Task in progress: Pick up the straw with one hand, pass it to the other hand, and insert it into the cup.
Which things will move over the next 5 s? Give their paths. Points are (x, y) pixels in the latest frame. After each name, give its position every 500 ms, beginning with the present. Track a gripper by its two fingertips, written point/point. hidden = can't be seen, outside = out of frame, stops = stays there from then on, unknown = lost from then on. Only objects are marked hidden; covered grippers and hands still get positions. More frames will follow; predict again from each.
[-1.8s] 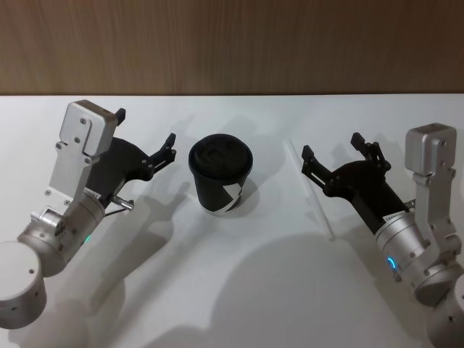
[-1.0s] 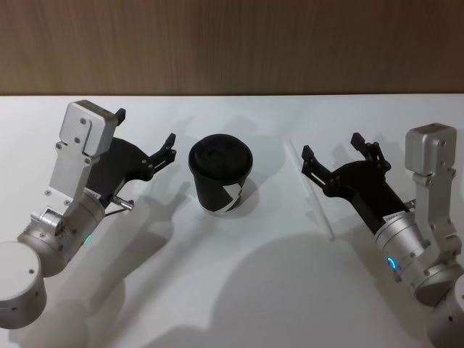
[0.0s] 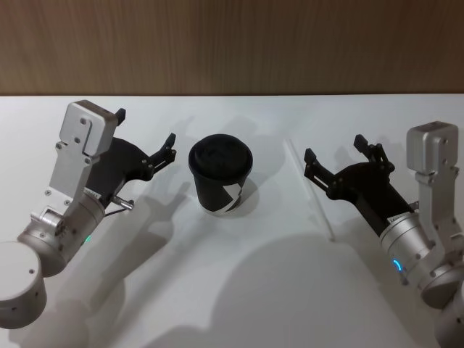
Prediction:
robot's right gripper: (309, 151)/(358, 136) (296, 177)/(343, 163) (287, 198)/(332, 184) (294, 202)/(338, 189) (299, 203)/(342, 191) (301, 203)/(339, 192) (310, 202)/(328, 196) (310, 205)/(323, 200) (310, 207)/(318, 204) (311, 207)/(316, 206) (323, 194)/(325, 193)

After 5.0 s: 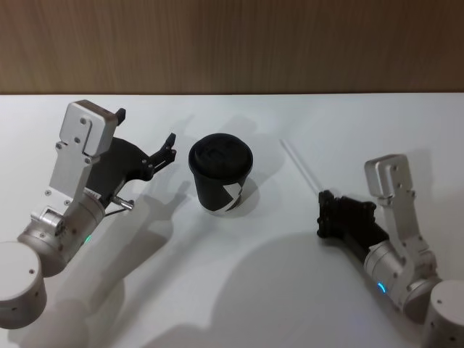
white straw: (314, 183) (320, 127) (322, 72) (307, 42) (282, 29) (247, 27) (225, 30) (216, 34) stops
robot's left gripper: (123, 111)/(171, 136) (123, 111)/(171, 136) (123, 111)/(171, 136) (123, 111)/(171, 136) (123, 111)/(171, 136) (123, 111)/(171, 136) (123, 111)/(171, 136) (122, 108)/(170, 132) (130, 86)/(179, 106) (146, 52)/(193, 74) (152, 0)/(193, 21)
robot's right gripper: (323, 194)/(325, 193) (337, 145)/(339, 145) (336, 92)/(339, 91) (323, 59)/(325, 58) (298, 41)/(300, 39) (259, 34)/(260, 33) (235, 39)/(236, 37) (229, 41)/(230, 39) stops

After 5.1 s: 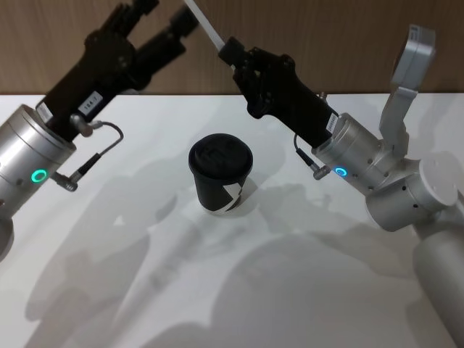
white straw: (214, 35) (214, 35) (214, 35) (214, 35) (214, 35) (214, 35) (214, 35) (214, 35) (212, 35) (208, 36) (203, 38)
robot's left gripper: outside/(190, 10) outside outside outside outside outside outside outside outside outside outside

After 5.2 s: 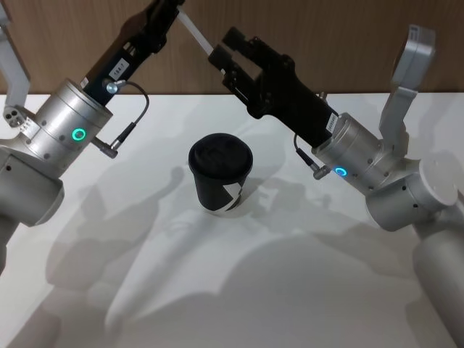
white straw: (201, 39) (196, 46) (190, 55) (191, 60) (195, 62) (200, 63) (205, 64) (211, 67) (213, 69) (212, 70) (213, 73)
robot's left gripper: outside outside (187, 9)/(188, 10) (188, 14)/(190, 15) (190, 18)/(191, 19) (198, 23)/(199, 23) (207, 30)/(209, 30) (215, 34)/(216, 35) (218, 37)/(219, 37) (218, 37)/(219, 38) (218, 42)/(219, 43)
robot's right gripper: (216, 46)/(229, 30) (210, 54)/(235, 23) (214, 58)/(243, 23) (235, 68)/(265, 35) (252, 81)/(282, 51) (256, 85)/(287, 55) stops

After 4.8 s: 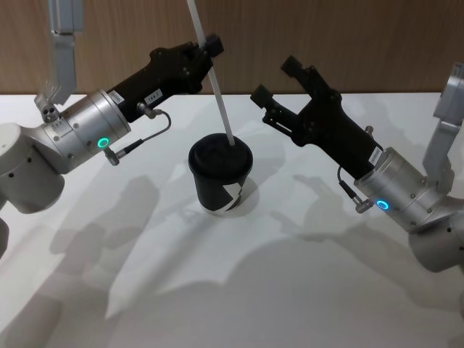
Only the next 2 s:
white straw: (212, 72) (215, 75) (221, 81) (230, 111) (235, 125)
robot's left gripper: (217, 40)/(218, 41) (221, 47)/(223, 48) (229, 55)/(231, 56) (232, 62)/(242, 69) (216, 64)/(240, 81)

